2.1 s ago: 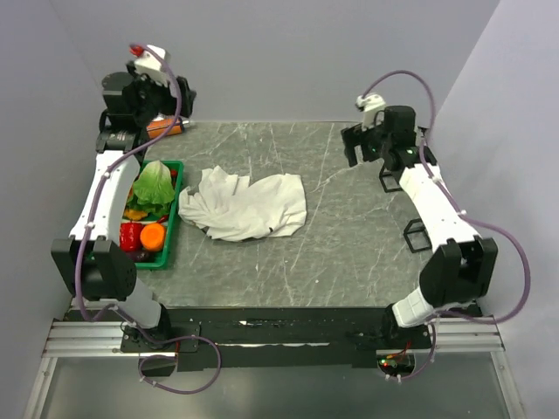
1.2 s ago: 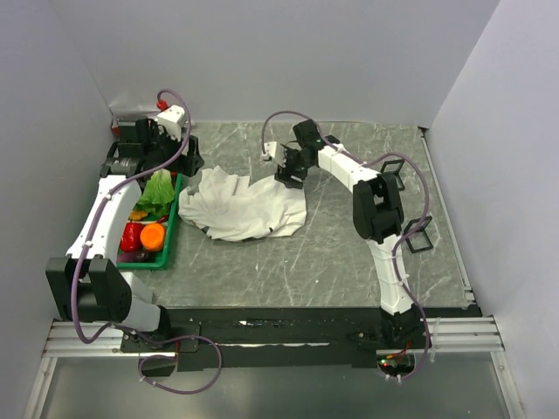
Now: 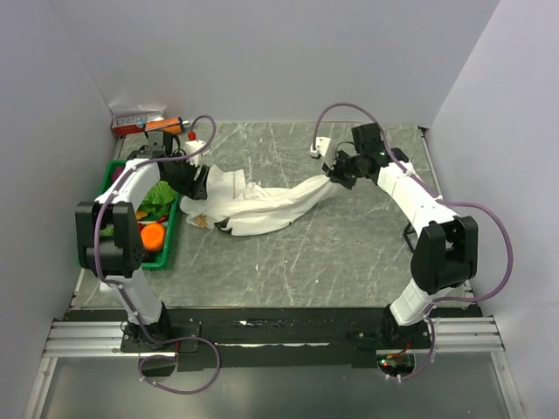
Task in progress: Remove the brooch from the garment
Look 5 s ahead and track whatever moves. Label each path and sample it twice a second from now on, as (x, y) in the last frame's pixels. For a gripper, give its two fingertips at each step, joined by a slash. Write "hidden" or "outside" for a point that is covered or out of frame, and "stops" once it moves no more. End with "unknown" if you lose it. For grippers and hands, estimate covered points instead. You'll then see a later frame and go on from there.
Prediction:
white printed T-shirt: (252, 204) (256, 193) (276, 134) (273, 184) (270, 214) (270, 214) (270, 214) (269, 213) (268, 209) stops
orange leaf-shaped brooch: (201, 221) (200, 204) (198, 116) hidden (205, 212) (205, 212) (205, 212) (205, 212) (205, 212) hidden hidden
robot's left gripper: (193, 189)/(207, 197) (203, 179)/(203, 179) (186, 79)/(186, 79) (194, 207)/(196, 208) (197, 198)/(204, 204) (196, 196)/(204, 202) (195, 196)/(203, 202) (193, 196)/(201, 203) (195, 215)/(199, 223) (212, 243)/(213, 249) (212, 236)/(212, 236)
robot's right gripper: (331, 180)/(331, 180) (337, 174)/(337, 174) (361, 110)/(361, 110) (346, 228)/(351, 219) (343, 214)/(347, 203) (347, 238)/(348, 227) (346, 243)/(345, 236) (346, 241)/(346, 241) (363, 206)/(363, 206) (362, 205)/(362, 205) (362, 199)/(362, 199)

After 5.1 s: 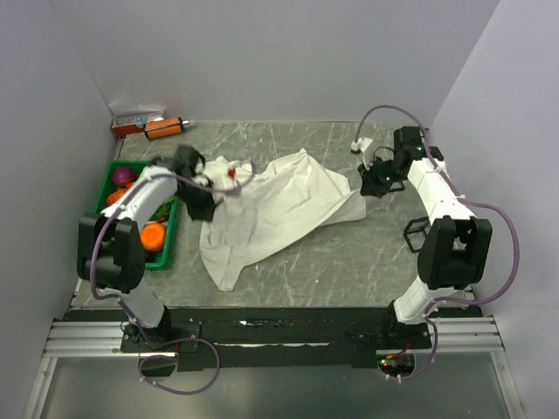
white printed T-shirt: (269, 208) (274, 202) (278, 199) (278, 199) (278, 199) (277, 196) (264, 138) (254, 95) (249, 91) (252, 163) (276, 222)
round multicoloured brooch: hidden hidden hidden hidden hidden hidden hidden (204, 150) (185, 148) (177, 213) (199, 270)
orange leaf-shaped brooch: hidden (208, 215) (212, 216) (212, 216) (212, 216) (212, 216) (188, 151) (163, 104) (140, 102) (142, 157) (186, 203)
robot's left gripper: (211, 220)/(211, 220) (207, 173)/(211, 182) (255, 219)/(258, 224) (258, 223)/(262, 228) (258, 230)/(260, 232) (255, 217)/(255, 217) (166, 86)/(166, 86) outside outside outside (195, 122)/(195, 122)
robot's right gripper: (362, 193)/(362, 193) (370, 145)/(370, 145) (364, 171)/(364, 171) (364, 171)/(364, 171) (364, 171)/(364, 171) (364, 171)/(364, 171) (382, 98)/(382, 98) (398, 42)/(398, 42) (439, 25)/(439, 25) (437, 87)/(437, 87) (390, 158)/(390, 158)

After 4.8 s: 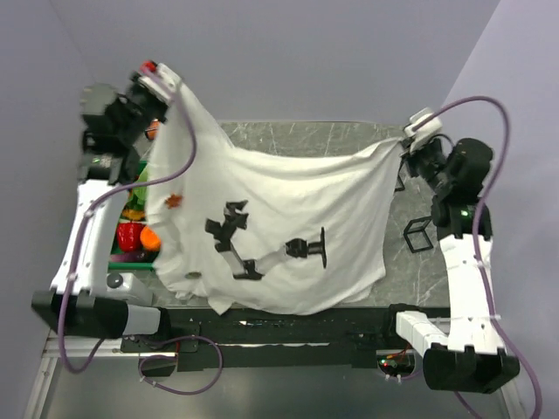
white printed T-shirt: (266, 222) (292, 223) (294, 218) (295, 215) stops
round multicoloured brooch: (193, 275) (207, 262) (216, 256) (222, 252) (222, 252) (222, 252) (224, 252) (226, 252) (229, 251) (232, 240) (235, 235)
orange leaf-shaped brooch: (173, 201) (205, 207) (207, 203) (208, 200) hidden hidden hidden (208, 200) hidden hidden hidden
robot's left gripper: (172, 78)/(172, 78) (205, 124)/(205, 124) (203, 116)/(204, 116) (189, 115)/(207, 127) (205, 210)/(215, 218) (208, 230)/(219, 237) (211, 249)/(220, 254) (218, 252)/(223, 255) (227, 250)/(230, 252) (235, 243)/(235, 243) (242, 233)/(245, 234)
robot's right gripper: (403, 140)/(403, 140) (380, 150)/(380, 150) (372, 130)/(372, 130) (366, 128)/(376, 123) (303, 193)/(309, 184) (288, 214)/(293, 204) (288, 217)/(293, 207) (288, 218)/(292, 208) (289, 220)/(294, 210) (288, 215)/(294, 206) (289, 213)/(296, 206)

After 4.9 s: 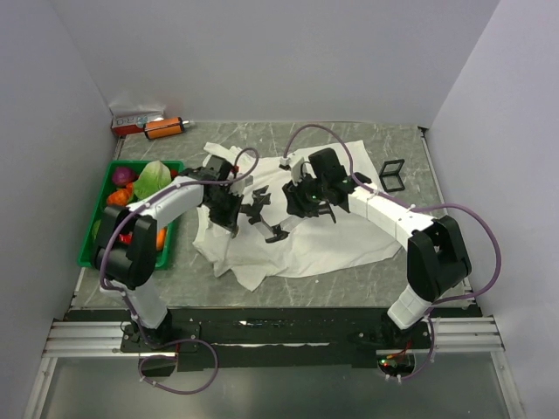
round multicoloured brooch: (234, 231) (239, 243) stops
robot's left gripper: (235, 231)/(236, 231) (240, 226)/(249, 229) (215, 213)/(224, 214) (205, 218)/(214, 218) stops
robot's right gripper: (288, 212)/(295, 204) (288, 218)/(295, 211) (255, 233)/(257, 231) (244, 244)/(245, 243) (241, 246)/(243, 245) (244, 247)/(245, 247) (245, 247)/(249, 245) (241, 243)/(244, 242) stops

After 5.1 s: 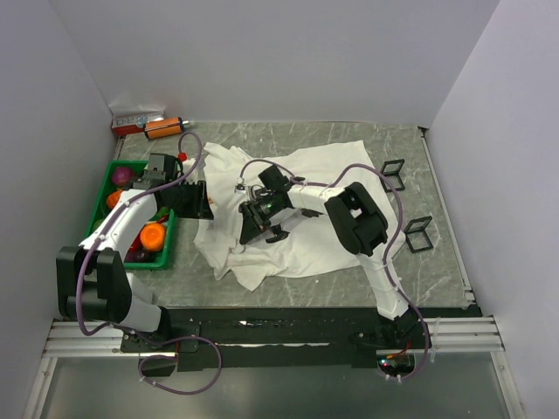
round multicoloured brooch: (239, 246) (239, 245) (244, 229) (247, 229) (250, 231) stops
robot's left gripper: (204, 217)/(213, 217) (204, 218)/(213, 218) (229, 215)/(235, 219) (234, 216)/(240, 220) (244, 230)/(247, 233) stops
robot's right gripper: (240, 243)/(242, 243) (240, 245)/(240, 245) (246, 223)/(246, 223) (249, 225)/(249, 225) stops

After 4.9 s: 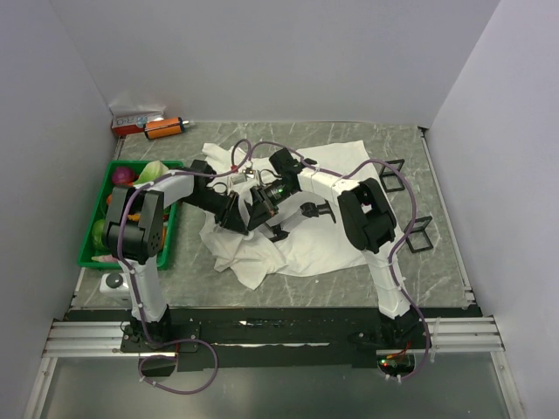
robot's left gripper: (248, 231)/(248, 232) (248, 230)/(248, 231) (250, 232)/(251, 234) (249, 222)/(253, 228) (245, 229)/(248, 234) (244, 230)/(246, 234) (245, 233)/(246, 235) (247, 231)/(248, 233) (249, 233)/(250, 234) (245, 227)/(252, 234) (243, 213)/(251, 226)
robot's right gripper: (248, 229)/(248, 229) (248, 229)/(248, 229) (249, 230)/(249, 230) (248, 230)/(248, 230) (248, 231)/(248, 231) (248, 231)/(248, 231) (248, 231)/(248, 231) (249, 230)/(249, 230) (250, 230)/(250, 230) (249, 228)/(249, 228) (260, 232)/(260, 232)

